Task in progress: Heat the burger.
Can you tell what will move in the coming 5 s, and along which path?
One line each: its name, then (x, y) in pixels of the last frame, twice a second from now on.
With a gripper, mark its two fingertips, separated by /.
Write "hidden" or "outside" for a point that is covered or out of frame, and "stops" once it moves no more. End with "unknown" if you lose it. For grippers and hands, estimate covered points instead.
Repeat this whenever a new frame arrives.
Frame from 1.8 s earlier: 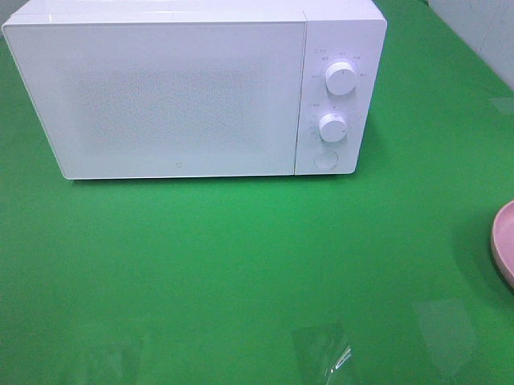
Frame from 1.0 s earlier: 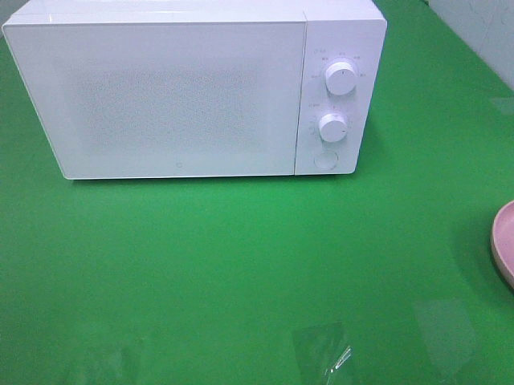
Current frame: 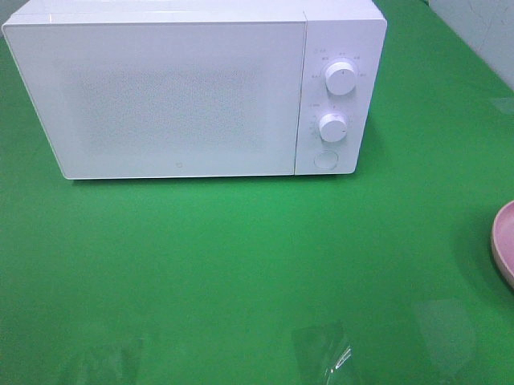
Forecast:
black robot gripper: outside outside outside (471, 66)/(470, 74) (453, 81)/(450, 89) (425, 109)/(422, 116) (396, 136)/(393, 142) (349, 145)/(346, 150) (323, 143)/(319, 147) (329, 150)/(326, 155) (335, 158)/(333, 163)

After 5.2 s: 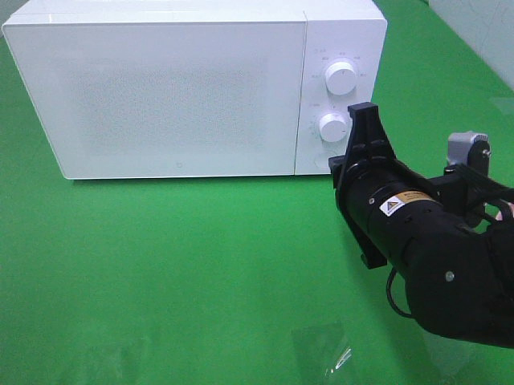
white microwave door: (167, 101) (167, 101) (167, 101) (167, 101) (167, 101) (167, 101) (167, 101) (167, 101) (167, 101) (157, 113) (131, 141)
black robot gripper: (337, 161)/(336, 166) (342, 171)/(341, 176) (341, 184)/(339, 188) (329, 176)/(328, 181) (325, 164)/(325, 169) (327, 160)/(326, 165) (329, 157)/(329, 162) (326, 157)/(325, 161) stops

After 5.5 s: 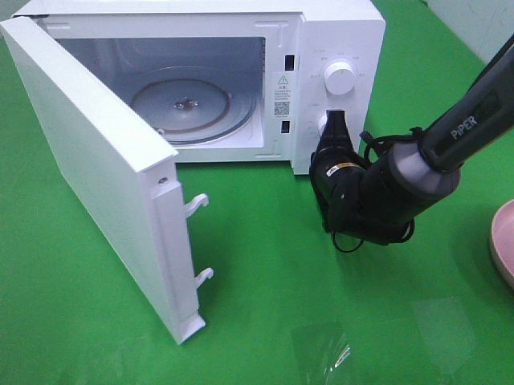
white microwave door: (106, 170) (87, 181) (83, 183) stops
black robot gripper: (322, 156)/(321, 160) (325, 153)/(324, 158) (324, 162)/(324, 167) (328, 188)/(330, 192) (337, 213)/(343, 220) (354, 255)/(364, 267) (385, 281)/(398, 297) (457, 246)/(475, 253) (476, 242)/(510, 230) (466, 262)/(509, 245) (466, 269)/(508, 251)

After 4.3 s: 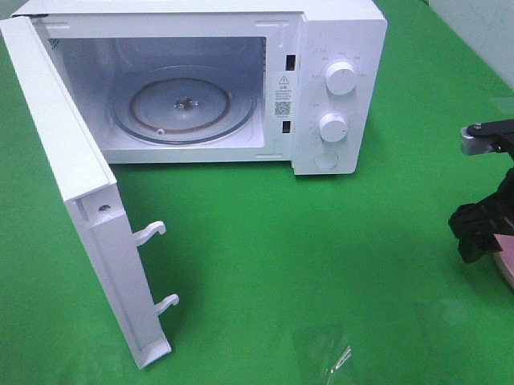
pink plate: (512, 247) (512, 247) (512, 247) (512, 247) (512, 247) hidden hidden (512, 228) (512, 229) (512, 234) (511, 235)
black robot gripper: (467, 259)/(509, 243) (466, 266)/(508, 249) (471, 270)/(508, 253) (486, 270)/(507, 257) (500, 267)/(507, 259) (508, 264)/(511, 256) (512, 262)/(512, 255) (512, 267)/(512, 258) (512, 276)/(512, 266) (512, 286)/(512, 275) (509, 289)/(512, 277)

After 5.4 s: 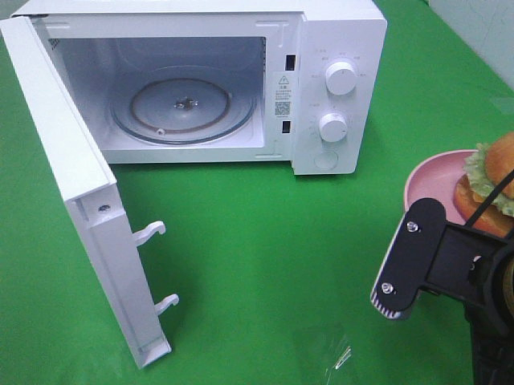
pink plate: (498, 218) (447, 212) (396, 206) (345, 201) (328, 190) (312, 180) (295, 180) (279, 181) (254, 171) (230, 155) (210, 145)
burger with lettuce: (511, 186) (451, 175) (391, 163) (331, 152) (304, 152) (278, 152) (263, 152) (248, 152) (226, 143) (205, 128) (187, 118)
black robot gripper: (500, 274)/(502, 261) (463, 267)/(466, 254) (427, 260)/(430, 247) (390, 253)/(394, 239) (383, 237)/(383, 223) (375, 221)/(373, 208) (362, 219)/(361, 205) (350, 216)/(348, 202) (321, 203)/(320, 190) (288, 185)/(287, 172) (262, 173)/(261, 160)

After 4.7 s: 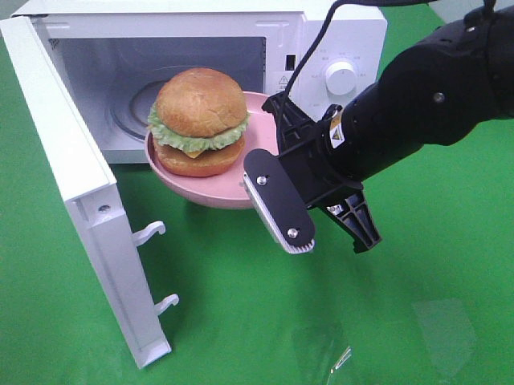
pink plate: (221, 149) (203, 142) (186, 132) (181, 124) (184, 112) (189, 102) (191, 100) (190, 106) (189, 109) stops
burger with lettuce: (198, 122) (180, 116) (165, 107) (160, 98) (167, 86) (172, 77) (174, 75) (172, 79) (171, 82) stops
black robot gripper: (276, 178)/(275, 165) (252, 169)/(251, 157) (231, 158)/(230, 146) (217, 148)/(216, 137) (208, 137)/(207, 125) (204, 130)/(203, 119) (202, 129)/(202, 118) (199, 134)/(198, 123) (198, 137)/(198, 114) (201, 132)/(201, 99) (208, 142)/(208, 104)

